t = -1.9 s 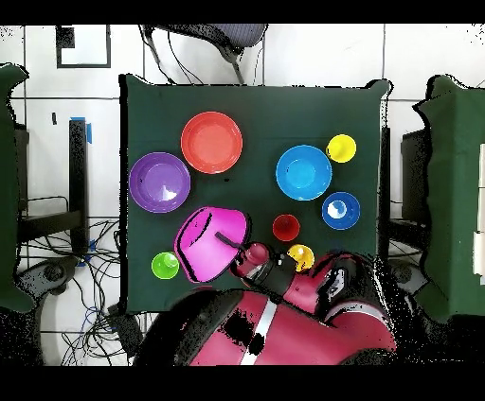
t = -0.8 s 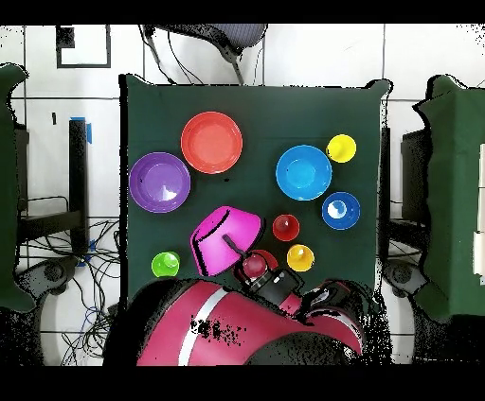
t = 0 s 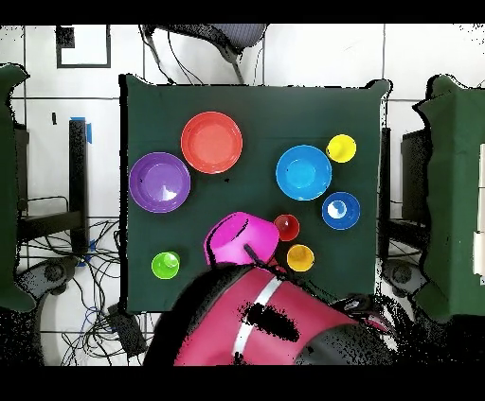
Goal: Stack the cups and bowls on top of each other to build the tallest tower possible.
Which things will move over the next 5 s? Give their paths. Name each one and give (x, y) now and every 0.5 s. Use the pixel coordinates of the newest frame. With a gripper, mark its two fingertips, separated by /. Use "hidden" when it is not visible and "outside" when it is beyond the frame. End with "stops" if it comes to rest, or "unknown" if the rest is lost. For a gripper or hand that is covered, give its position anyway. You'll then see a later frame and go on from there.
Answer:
magenta bowl: (241, 246) (254, 255) (265, 264) (269, 268) (270, 269) (271, 270) (266, 274) (257, 278) (248, 279) (238, 269) (233, 264)
gripper: (244, 247)/(244, 247) (259, 259)/(259, 259) (274, 265)/(274, 265) (279, 269)/(279, 269) (283, 272)/(283, 272) (288, 275)/(288, 275) (281, 278)/(281, 278) (268, 281)/(268, 281) (268, 284)/(268, 284) (254, 276)/(254, 276) (243, 271)/(243, 271)

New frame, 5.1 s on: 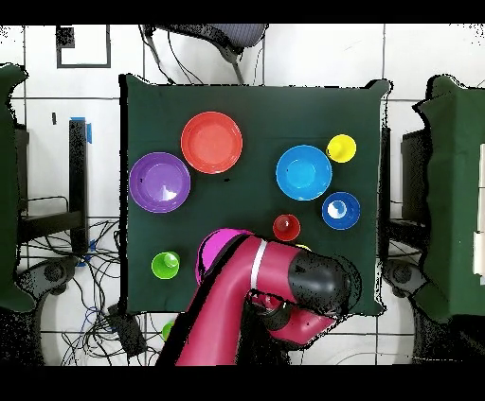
magenta bowl: (233, 264) (238, 260) (244, 255) (244, 253) (242, 252) (241, 251) (237, 249) (227, 247) stops
gripper: (243, 271)/(243, 271) (249, 272)/(249, 272) (255, 272)/(255, 272) (256, 271)/(256, 271) (247, 268)/(247, 268) (245, 267)/(245, 267) (242, 265)/(242, 265) (230, 263)/(230, 263) (224, 263)/(224, 263) (221, 259)/(224, 268) (220, 259)/(224, 269)

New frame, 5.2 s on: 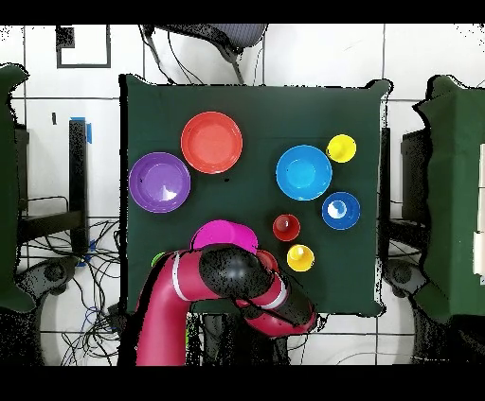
gripper: (220, 259)/(224, 269) (222, 262)/(226, 272) (230, 270)/(233, 279) (235, 273)/(238, 282) (234, 272)/(236, 281) (233, 271)/(234, 279) (230, 271)/(230, 279) (226, 271)/(225, 280) (223, 275)/(222, 283) (220, 273)/(217, 281) (219, 268)/(214, 275)

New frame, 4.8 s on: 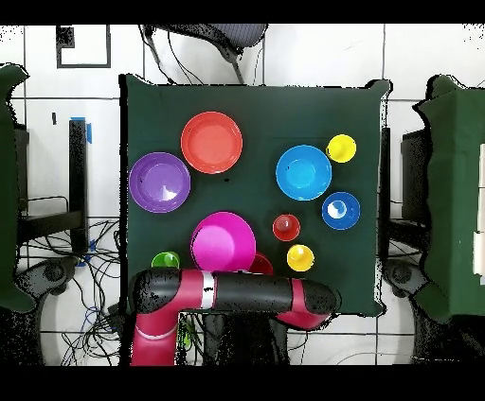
magenta bowl: (223, 245) (221, 241) (217, 235) (217, 230) (217, 227) (219, 227) (219, 227) (220, 229) (234, 237) (242, 241) (244, 241)
wide red cup: (254, 270) (253, 267) (252, 264) (248, 267) (247, 269) (247, 270) (247, 271) (248, 277) (253, 293) (255, 297) (255, 297)
gripper: (219, 271)/(215, 279) (218, 266)/(213, 273) (216, 258)/(210, 265) (217, 251)/(210, 258) (220, 252)/(213, 258) (224, 252)/(216, 259) (224, 252)/(216, 259) (229, 256)/(219, 262) (241, 269)/(231, 273) (248, 272)/(237, 275) (249, 273)/(238, 276)

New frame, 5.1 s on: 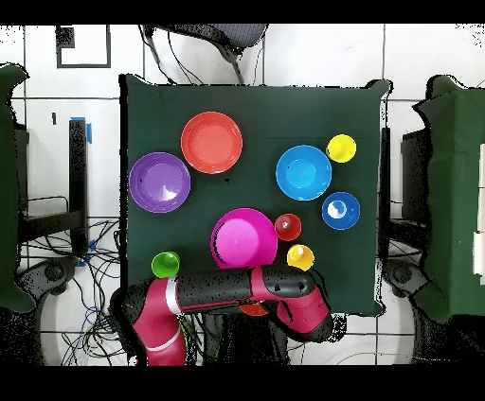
magenta bowl: (244, 241) (251, 240) (256, 239) (256, 239) (257, 241) (265, 247) (278, 257) stops
narrow red cup: (288, 227) (294, 225) (314, 219) (317, 225) (317, 225) (317, 226) stops
golden yellow cup: (300, 258) (300, 258) (300, 258) (300, 258) (301, 259) (311, 263) (330, 268) (333, 270) (332, 271) stops
wide red cup: (255, 297) (258, 299) (258, 299) (258, 299) (258, 300) (261, 306) (264, 312) (264, 311) (264, 311) (264, 311) hidden
gripper: (249, 272)/(238, 276) (255, 270)/(244, 273) (259, 269)/(249, 272) (259, 269)/(248, 272) (259, 271)/(248, 274) (268, 279)/(256, 281) (280, 291)/(268, 292) (276, 300)/(264, 302) (277, 301)/(265, 303) (263, 300)/(251, 304) (234, 293)/(221, 296)

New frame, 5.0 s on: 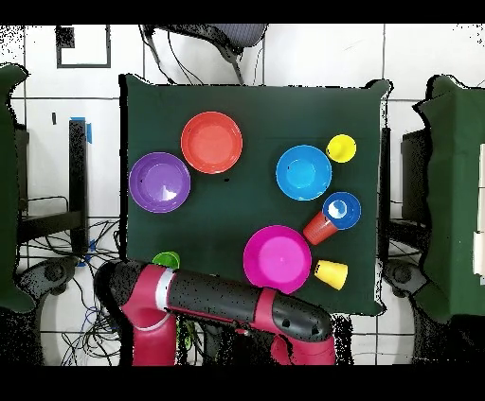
gripper: (234, 293)/(222, 297) (226, 279)/(216, 278) (248, 261)/(248, 257) (260, 251)/(265, 247) (263, 248)/(269, 244) (285, 252)/(294, 249) (299, 255)/(311, 254) (299, 257)/(312, 257) (289, 280)/(302, 277) (293, 305)/(306, 302) (293, 315)/(306, 312)

